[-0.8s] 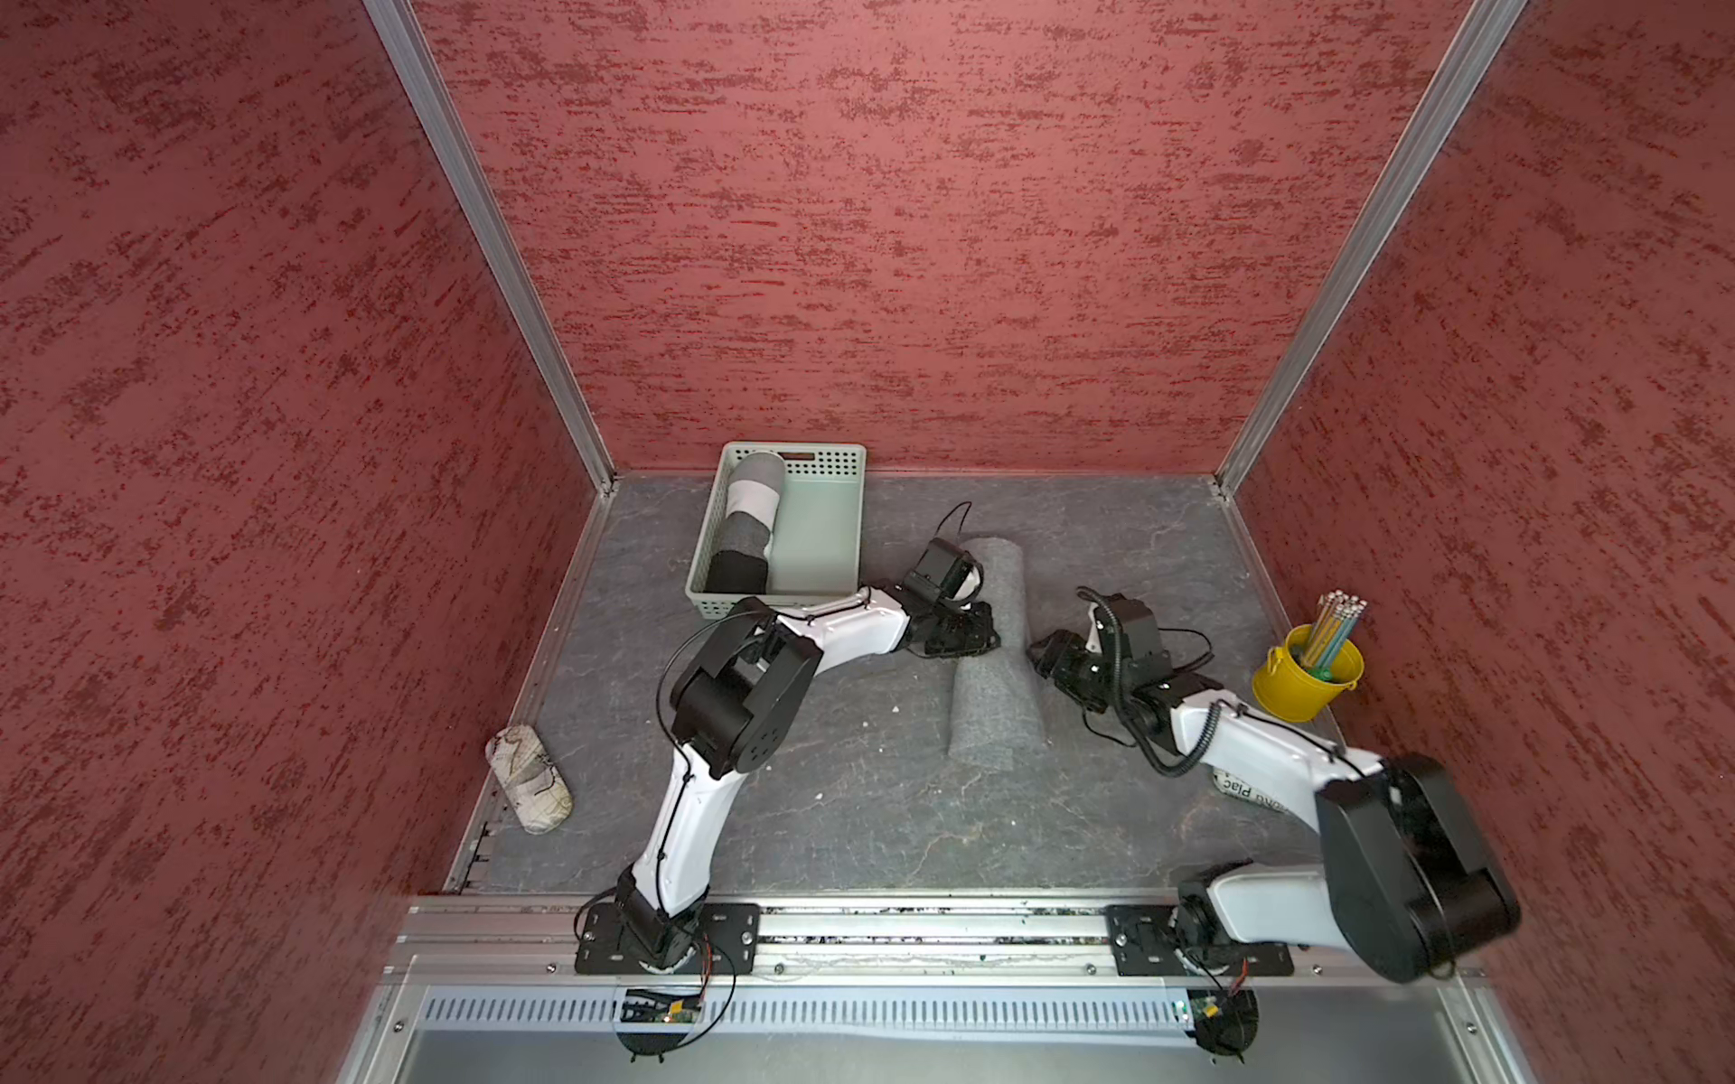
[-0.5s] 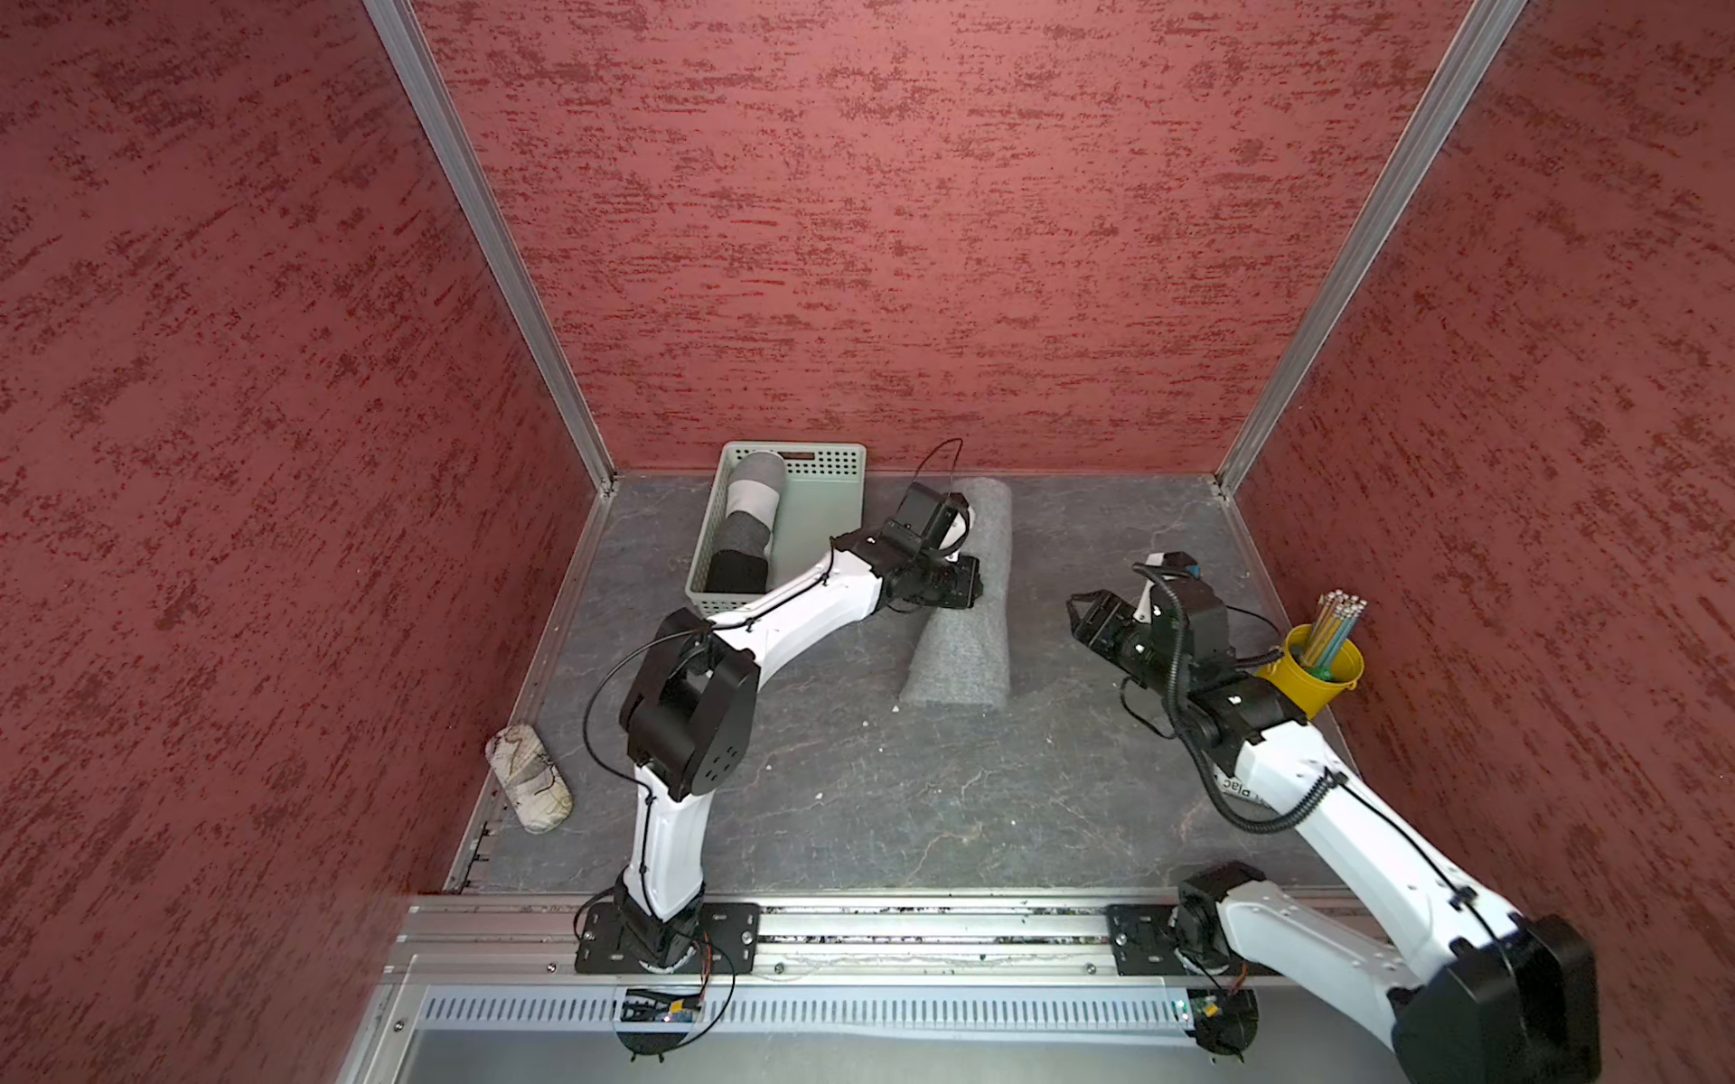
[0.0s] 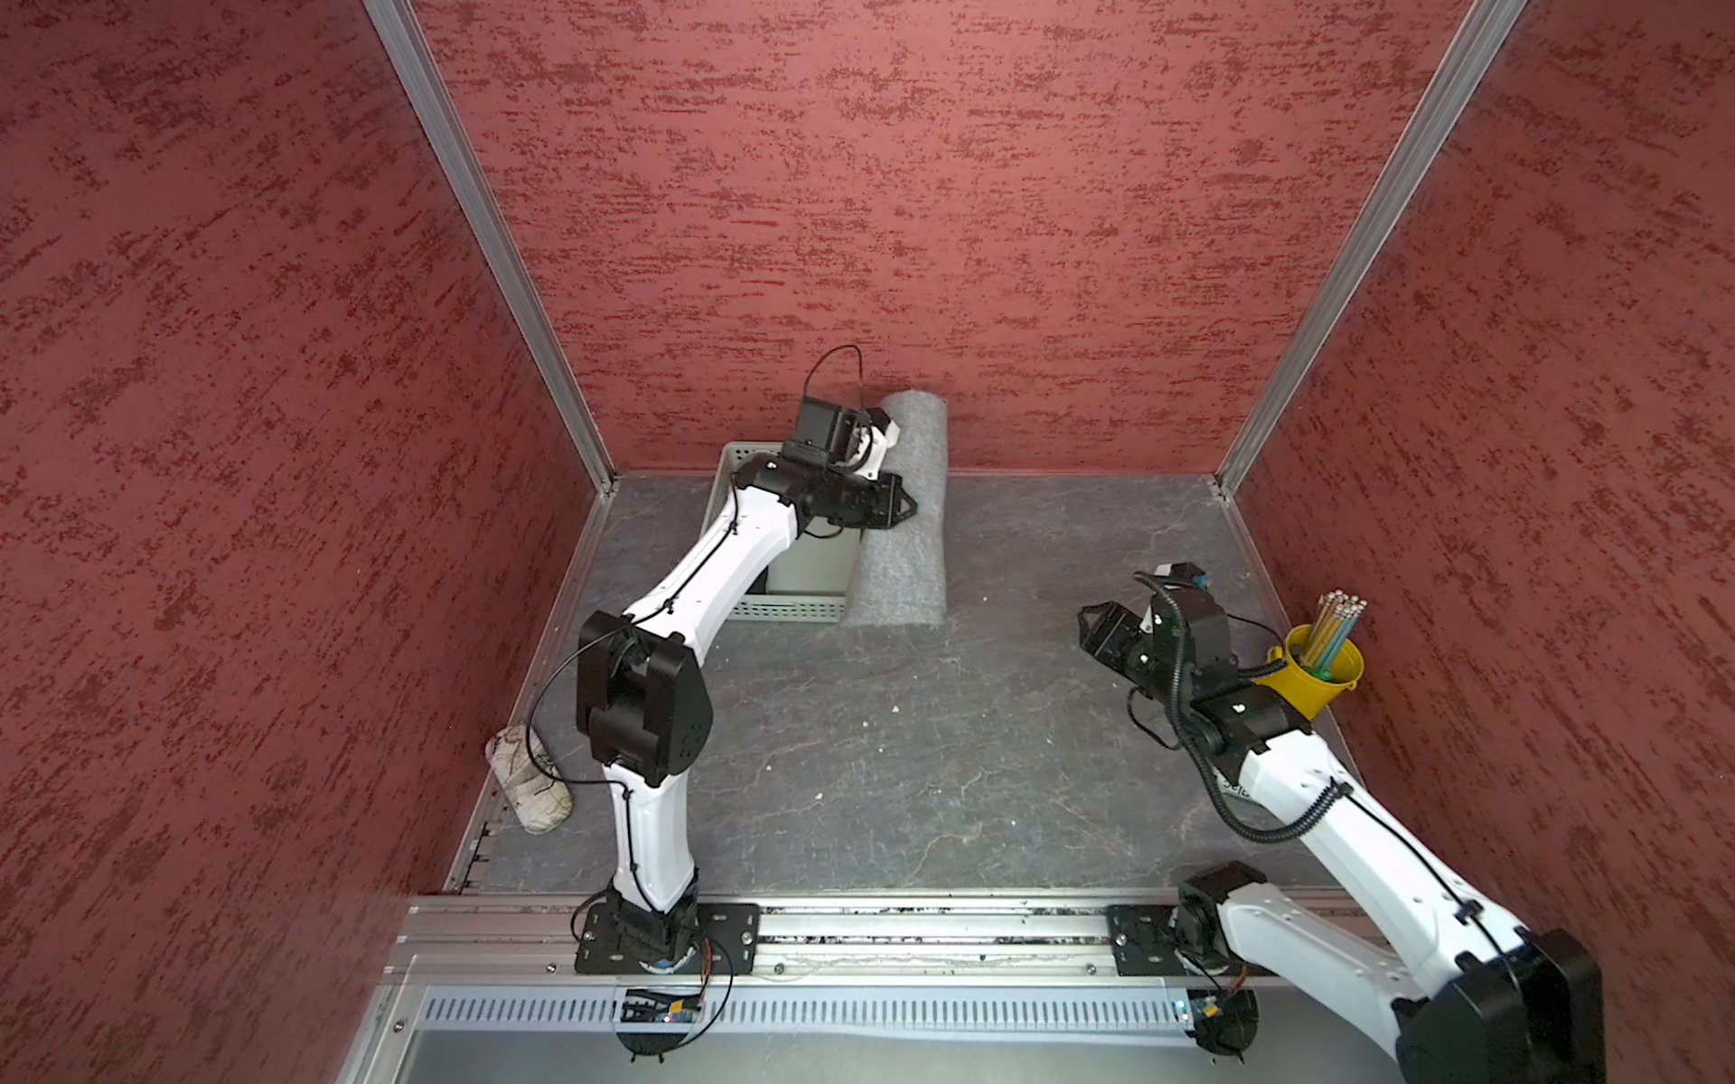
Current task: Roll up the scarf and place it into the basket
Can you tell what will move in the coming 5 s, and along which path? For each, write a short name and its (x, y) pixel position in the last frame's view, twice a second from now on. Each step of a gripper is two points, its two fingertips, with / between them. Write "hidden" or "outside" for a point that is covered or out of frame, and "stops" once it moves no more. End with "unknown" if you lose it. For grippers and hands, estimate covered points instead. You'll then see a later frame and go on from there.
rolled grey scarf: (903, 509) (850, 509) (818, 512) stops
robot's left gripper: (908, 509)/(914, 509) (855, 505)/(860, 505) (811, 518)/(816, 517) (816, 534)/(821, 533) (799, 542)/(840, 533) (774, 491)/(820, 473) (739, 518)/(795, 501) (666, 636)/(732, 618) (682, 592)/(744, 576) (751, 491)/(798, 475) (786, 492)/(832, 474)
robot's right gripper: (1082, 612)/(1115, 631) (1084, 617)/(1117, 636) (1087, 620)/(1120, 640) (1084, 621)/(1117, 641) (1084, 618)/(1117, 638) (1085, 611)/(1120, 632) (1112, 605)/(1164, 634) (1136, 631)/(1202, 662) (1144, 624)/(1212, 654) stops

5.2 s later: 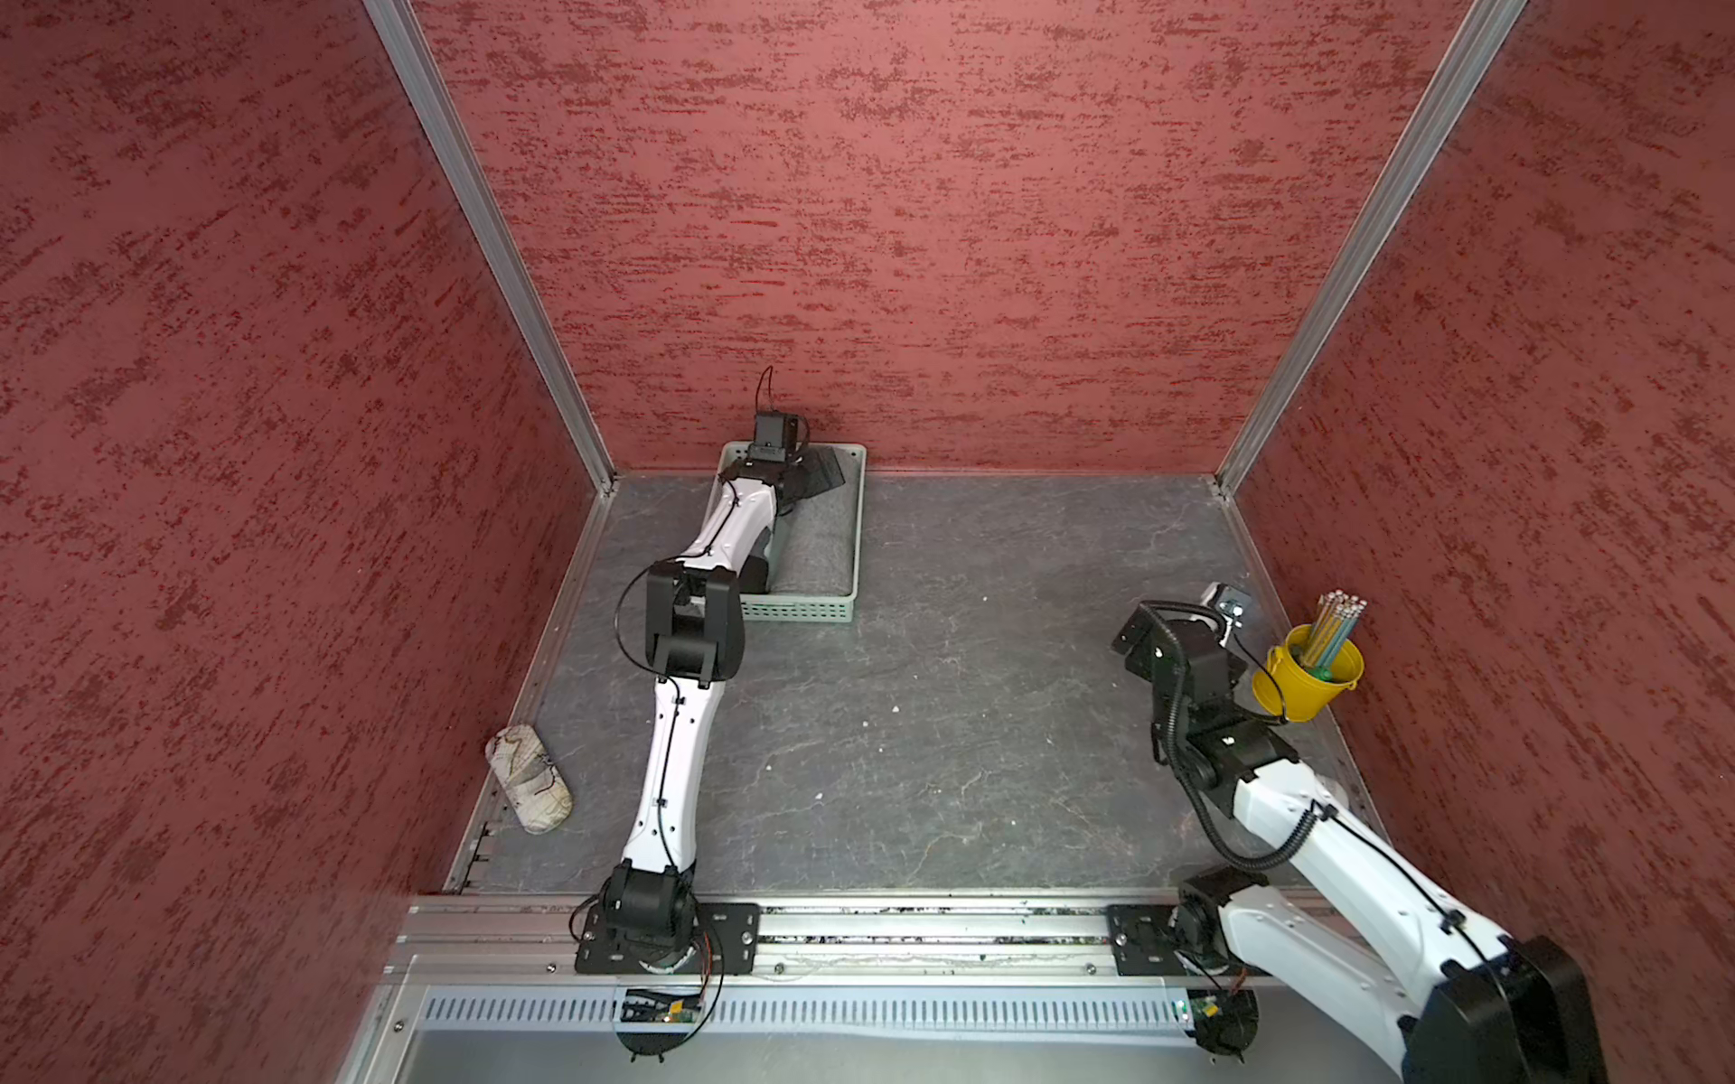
robot's left gripper: (791, 488)/(838, 469) (806, 493)/(835, 476) (832, 489)/(834, 487) (832, 487)/(834, 484) (820, 501)/(844, 480) (773, 452)/(818, 425) (690, 544)/(749, 523) (668, 635)/(732, 630) (696, 610)/(755, 614) stops
robot's right gripper: (1141, 609)/(1207, 643) (1146, 605)/(1211, 640) (1150, 602)/(1215, 638) (1154, 599)/(1218, 637) (1162, 596)/(1225, 635) (1168, 594)/(1231, 634) (1150, 625)/(1216, 659) (1141, 626)/(1215, 642) (1151, 609)/(1223, 622) (1121, 605)/(1187, 605) (1134, 604)/(1198, 612)

